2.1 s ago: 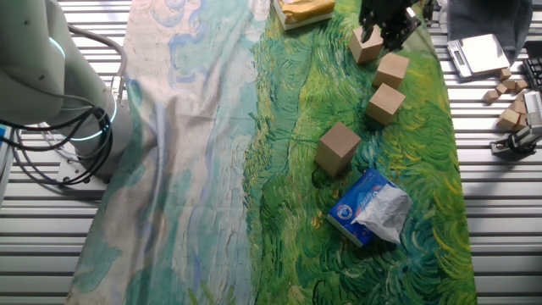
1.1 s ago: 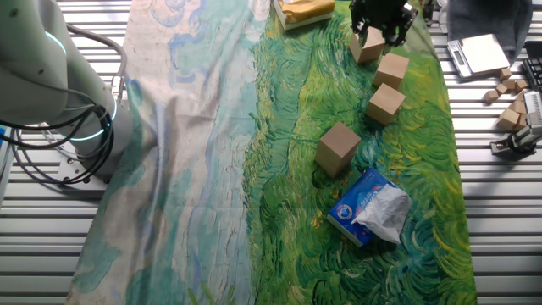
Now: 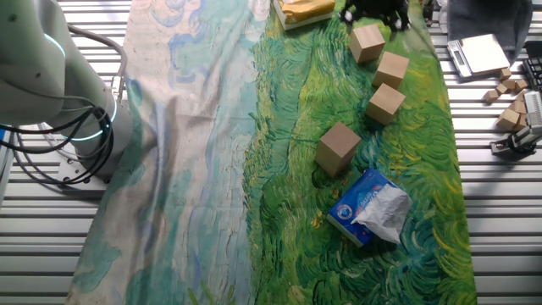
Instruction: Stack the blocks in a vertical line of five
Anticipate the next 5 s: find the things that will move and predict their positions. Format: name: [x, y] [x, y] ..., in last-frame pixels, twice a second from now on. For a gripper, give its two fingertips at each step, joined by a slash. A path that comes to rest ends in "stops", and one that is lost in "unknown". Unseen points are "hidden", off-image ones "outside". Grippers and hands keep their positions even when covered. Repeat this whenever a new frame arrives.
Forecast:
gripper: [354, 35]/[384, 40] [353, 27]/[389, 32] [351, 26]/[386, 29] [347, 22]/[382, 23] [347, 21]/[382, 22] [347, 22]/[382, 23] [347, 20]/[381, 25] [349, 14]/[379, 30] [356, 14]/[371, 33] [357, 13]/[369, 34] [357, 6]/[371, 35]

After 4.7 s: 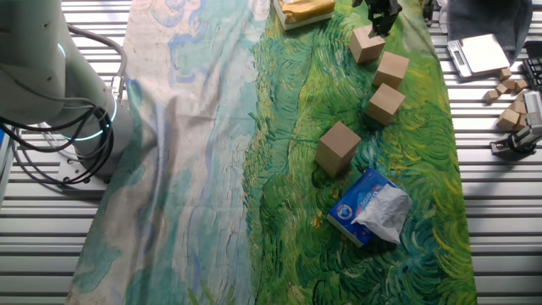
gripper: [357, 10]/[370, 34] [357, 5]/[370, 33] [356, 5]/[370, 32] [356, 5]/[372, 32] [359, 8]/[369, 29] [358, 8]/[369, 30] [358, 12]/[371, 39] [359, 20]/[371, 46] stops

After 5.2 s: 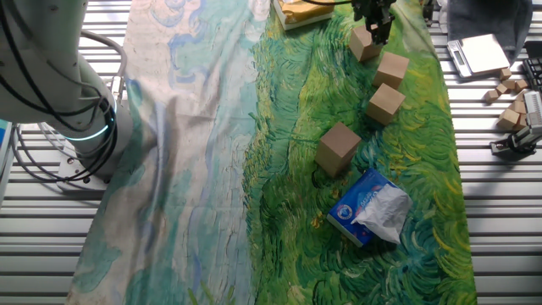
wooden cube: [366, 42] [365, 41] [363, 41] [359, 31] [355, 25] [354, 22] [354, 21] [354, 22] [357, 32] [363, 63] [368, 77]
gripper: [358, 22]/[373, 46] [359, 25]/[372, 45] [359, 27]/[371, 45] [355, 19]/[367, 37] [349, 8]/[362, 27] [351, 7]/[363, 26] [352, 8]/[361, 27] [351, 8]/[360, 28] [354, 18]/[364, 38] [363, 46]/[374, 70] [367, 61]/[379, 86]

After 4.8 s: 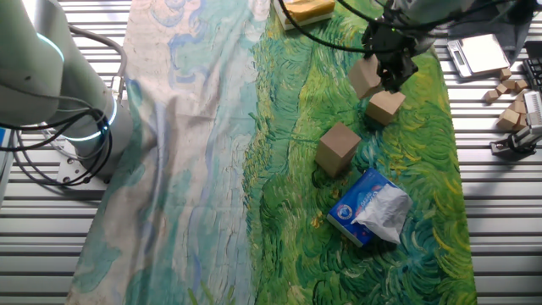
wooden cube: [368, 77] [368, 77] [367, 78] [367, 78] [368, 78] [363, 101] [356, 121] [345, 131] stops
gripper: [366, 61]/[378, 86] [367, 60]/[379, 86] [369, 61]/[380, 85] [366, 62]/[378, 86] [365, 63]/[380, 86] [361, 90]/[379, 113] [350, 107]/[370, 129] [336, 116]/[357, 137] stops

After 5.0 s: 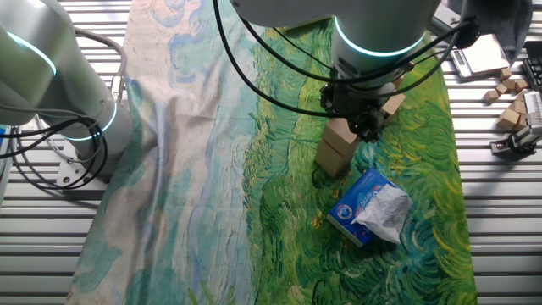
gripper: [335, 119]/[357, 137] [335, 119]/[357, 138] [334, 119]/[356, 139] [334, 120]/[356, 140] [332, 120]/[355, 140] [333, 120]/[356, 140] [330, 117]/[359, 141] [330, 97]/[363, 125] [355, 68]/[387, 96] [384, 49]/[417, 72] [379, 52]/[410, 71]

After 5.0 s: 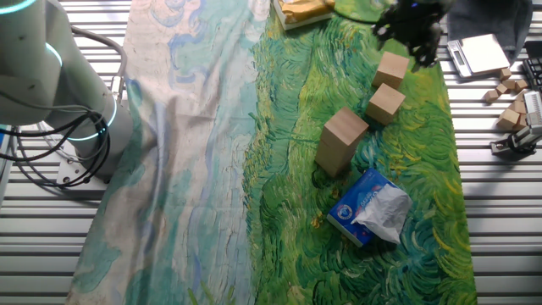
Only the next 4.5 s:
gripper: [379, 52]/[410, 71] [370, 66]/[398, 85] [369, 66]/[397, 85] [369, 66]/[398, 85] [369, 67]/[398, 85] [369, 67]/[398, 85] [369, 67]/[398, 85] [368, 66]/[400, 82] [380, 62]/[410, 77] [377, 63]/[407, 77]

